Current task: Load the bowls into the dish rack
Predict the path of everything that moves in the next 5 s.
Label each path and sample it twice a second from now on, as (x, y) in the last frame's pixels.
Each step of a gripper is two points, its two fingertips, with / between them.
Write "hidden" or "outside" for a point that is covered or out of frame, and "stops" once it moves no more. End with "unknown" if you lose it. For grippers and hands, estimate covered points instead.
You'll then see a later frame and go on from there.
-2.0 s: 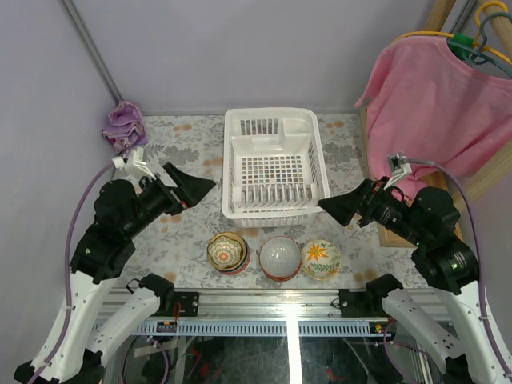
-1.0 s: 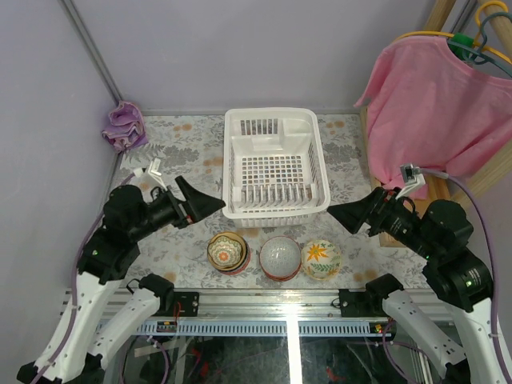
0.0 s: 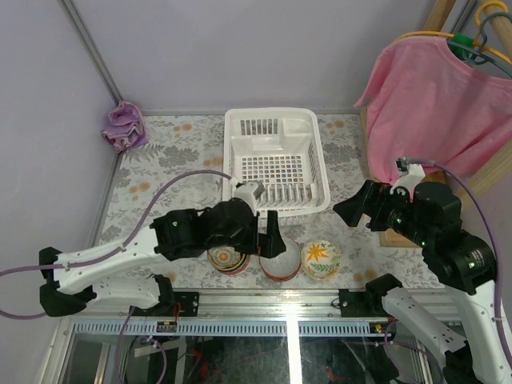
grey bowl: (280, 256) hidden (280, 256) (280, 256) (280, 256) (278, 253) (275, 249) (269, 199) (263, 171) (270, 173) (270, 173)
robot's left gripper: (257, 241)/(287, 249) (265, 258)/(297, 270) (286, 262)/(307, 271) (296, 258)/(304, 261) (297, 257)/(304, 259) (296, 257)/(298, 258) (293, 254)/(295, 254) (300, 212)/(302, 213) (272, 157)/(274, 157) (280, 167)/(281, 166) (282, 161)/(284, 160)
robot's right gripper: (334, 204)/(359, 205) (341, 207)/(367, 208) (342, 209)/(369, 210) (345, 213)/(371, 214) (343, 216)/(370, 217) (342, 218)/(369, 219) (341, 219)/(368, 220) (343, 206)/(370, 208) (328, 196)/(356, 198) (318, 191)/(345, 190) (316, 191)/(344, 191)

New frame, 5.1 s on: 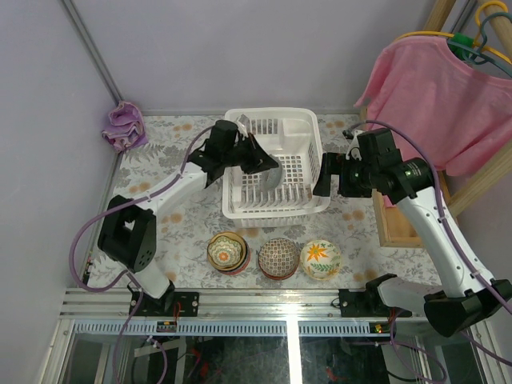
grey bowl: (270, 173) (259, 178) (261, 178) (261, 182) (259, 184) (254, 184) (252, 185) (251, 186) (250, 186) (246, 185) (240, 188)
white plastic dish rack: (274, 166) (274, 166) (274, 166) (274, 166) (273, 166) (267, 166) stops
robot's left gripper: (277, 164)/(278, 163) (261, 167)/(261, 166) (261, 171)/(262, 170) (262, 172)/(262, 171) (258, 174)/(259, 174) (254, 175)/(255, 174) (250, 178)/(251, 177) (249, 179)/(250, 179) (248, 178)/(249, 178) (238, 178)/(242, 176) (229, 182)/(238, 178)
robot's right gripper: (314, 191)/(341, 192) (309, 195)/(335, 197) (309, 201)/(335, 202) (310, 203)/(334, 204) (311, 205)/(336, 206) (312, 206)/(337, 206) (310, 193)/(337, 194) (307, 191)/(334, 190) (311, 192)/(315, 192) stops

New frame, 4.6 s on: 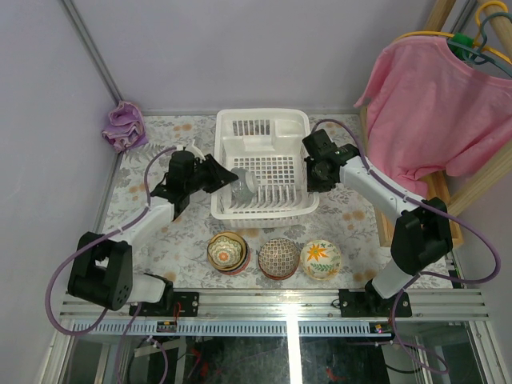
brown lattice-patterned bowl: (278, 258) (278, 258) (278, 258) (278, 258) (278, 258) (278, 258) (278, 258) (278, 258) (278, 255) (277, 251) (276, 246)
robot's left gripper: (234, 179)/(238, 177) (227, 184)/(236, 179) (220, 189)/(233, 182) (207, 196)/(225, 188) (199, 189)/(225, 178) (259, 221)/(292, 226) (275, 250)/(308, 261) (282, 255)/(310, 264) (295, 261)/(304, 264) (296, 261)/(299, 262) (296, 248)/(298, 248)
robot's right gripper: (312, 191)/(316, 191) (312, 191)/(316, 191) (311, 191)/(316, 191) (309, 192)/(324, 192) (308, 181)/(336, 181) (329, 187)/(360, 189) (344, 200)/(374, 202) (347, 211)/(375, 213) (347, 216)/(375, 218) (346, 219)/(375, 221) (345, 219)/(373, 221)

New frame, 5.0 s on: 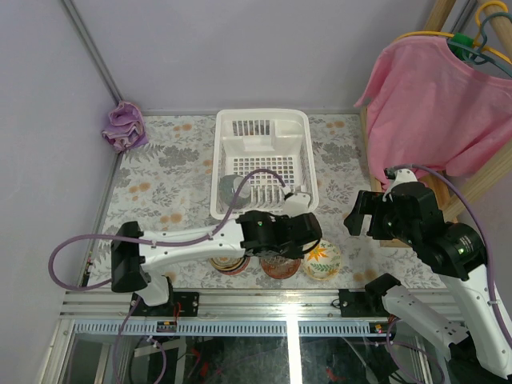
brown lattice-patterned bowl: (276, 246) (276, 208) (274, 179) (272, 183) (271, 186) (269, 188) (267, 189) (271, 188) stops
robot's left gripper: (296, 248)/(298, 248) (287, 203)/(289, 203) (284, 175)/(285, 174) (283, 174)/(284, 173) (276, 178)/(277, 178) (273, 179)/(275, 178) (268, 179)/(269, 178) (270, 180)/(271, 179) (273, 177)/(273, 176) (272, 183)/(273, 182) (269, 181)/(270, 180)
robot's right gripper: (345, 219)/(373, 221) (342, 218)/(370, 220) (334, 213)/(362, 215) (332, 212)/(359, 213) (329, 213)/(356, 214) (320, 203)/(347, 203) (307, 193)/(331, 192) (312, 194)/(317, 193) stops

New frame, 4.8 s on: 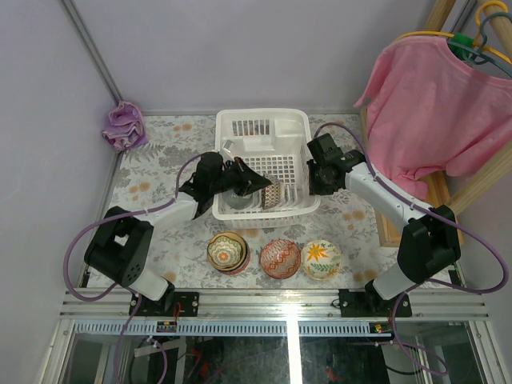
brown lattice-patterned bowl: (273, 192) (271, 190) (270, 188) (268, 187) (266, 186) (261, 186) (253, 182) (246, 155) stops
robot's left gripper: (270, 182)/(270, 181) (266, 180)/(267, 179) (263, 180)/(264, 179) (262, 181)/(263, 180) (257, 181)/(258, 181) (253, 181)/(254, 181) (236, 187)/(237, 186) (235, 190)/(236, 189) (218, 184)/(235, 178) (235, 167)/(255, 165) (246, 156)/(265, 160)
robot's right gripper: (312, 193)/(317, 193) (312, 193)/(317, 193) (312, 193)/(317, 193) (312, 193)/(316, 193) (312, 193)/(316, 193) (311, 193)/(316, 193) (311, 191)/(316, 191) (309, 189)/(314, 189) (303, 189)/(308, 189) stops

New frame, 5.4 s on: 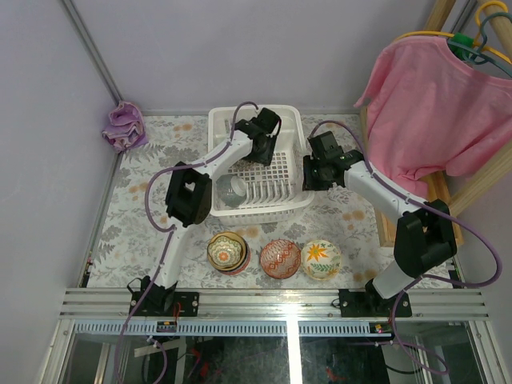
brown lattice-patterned bowl: (244, 155) (240, 150) (235, 143) (244, 162) (254, 181) (256, 183) (258, 187) (257, 186) (256, 185) (253, 185) (250, 184)
robot's left gripper: (248, 160)/(261, 163) (250, 158)/(251, 158) (238, 135)/(239, 134) (252, 155)/(252, 154) (253, 169)/(254, 168) (257, 172)/(257, 170) (258, 176)/(258, 175) (255, 174)/(255, 173) (251, 174)/(252, 173) (248, 175)/(249, 174) (243, 174)/(244, 173)

